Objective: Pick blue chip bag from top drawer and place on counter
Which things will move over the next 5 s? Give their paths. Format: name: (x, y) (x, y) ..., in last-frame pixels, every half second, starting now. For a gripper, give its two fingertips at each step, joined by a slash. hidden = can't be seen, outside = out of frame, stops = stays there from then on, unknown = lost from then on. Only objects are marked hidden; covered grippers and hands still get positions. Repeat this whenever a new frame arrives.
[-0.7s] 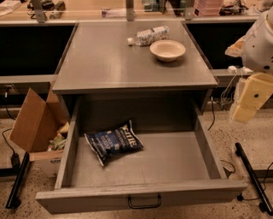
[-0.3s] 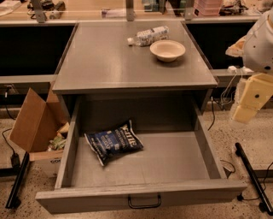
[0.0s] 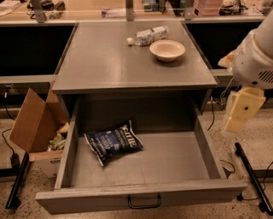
robot gripper: (218, 63)/(228, 134) (198, 85)/(207, 152) (180, 97)/(190, 160) (164, 103)/(174, 162) (156, 107)/(167, 163) (149, 110)/(162, 163) (137, 115)/(152, 163) (131, 117)/(145, 163) (124, 118)/(139, 162) (119, 122)/(132, 159) (116, 133)/(123, 151)

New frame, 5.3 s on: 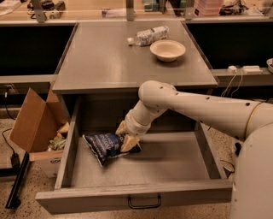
blue chip bag: (112, 145) (118, 135) (125, 118) (128, 102) (125, 87) (122, 73) (116, 61) (114, 58) (116, 57) (116, 61) (116, 64)
robot gripper: (116, 133)/(122, 151) (126, 123)/(129, 139) (133, 105)/(138, 123) (137, 88)/(142, 106) (134, 73)/(140, 92) (131, 59)/(136, 78) (125, 49)/(130, 68) (124, 47)/(128, 66) (126, 46)/(128, 64) (126, 43)/(128, 69) (127, 29)/(132, 80)

